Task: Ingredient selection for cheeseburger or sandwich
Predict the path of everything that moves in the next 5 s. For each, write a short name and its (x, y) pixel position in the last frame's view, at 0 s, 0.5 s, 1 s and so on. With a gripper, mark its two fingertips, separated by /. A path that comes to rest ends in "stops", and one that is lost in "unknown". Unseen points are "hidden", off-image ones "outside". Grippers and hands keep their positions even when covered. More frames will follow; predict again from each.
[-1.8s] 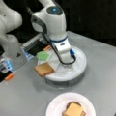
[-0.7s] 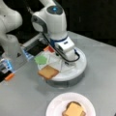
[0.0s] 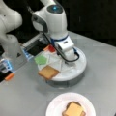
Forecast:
gripper: (66, 63)/(59, 55) (65, 60)/(61, 51) (61, 55)/(58, 46) (52, 54)/(54, 44) (43, 57)/(50, 46) (37, 61)/(47, 50) (34, 69)/(45, 56) (33, 74)/(42, 59) (31, 76)/(39, 61) (32, 79)/(37, 64) (34, 85)/(37, 71)

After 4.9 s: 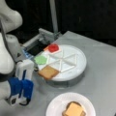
gripper: (34, 84)/(37, 70) (35, 85)/(37, 72) (39, 82)/(40, 69) (42, 81)/(43, 68) (43, 80)/(44, 67) (44, 80)/(45, 67) (44, 80)/(44, 66) (45, 79)/(46, 66) (45, 79)/(46, 66) (45, 75)/(46, 70) (45, 74)/(45, 72)

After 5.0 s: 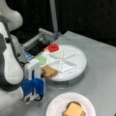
brown bread slice: (48, 72) (44, 72) (43, 75) (52, 81) (64, 92) (73, 105) (73, 107) (73, 108) (73, 108) stops
gripper: (45, 74)/(45, 72) (40, 74)/(40, 72) (38, 77)/(38, 75) (45, 82)/(45, 80) (63, 98)/(64, 95) (68, 108)/(68, 105) (68, 110)/(69, 107) (68, 109)/(69, 106) (68, 109)/(69, 107) stops

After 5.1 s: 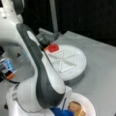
brown bread slice: (73, 109) (74, 109) (74, 110) (75, 110) (75, 110) (73, 109) (72, 109) stops
gripper: (68, 109)/(68, 106) (69, 110)/(70, 107) (69, 110)/(70, 108) (69, 110)/(70, 108) (69, 110)/(70, 107) (68, 114)/(71, 103) outside/(71, 100) outside/(72, 99) (69, 109)/(78, 90) (78, 93)/(88, 75) (73, 77)/(83, 63)

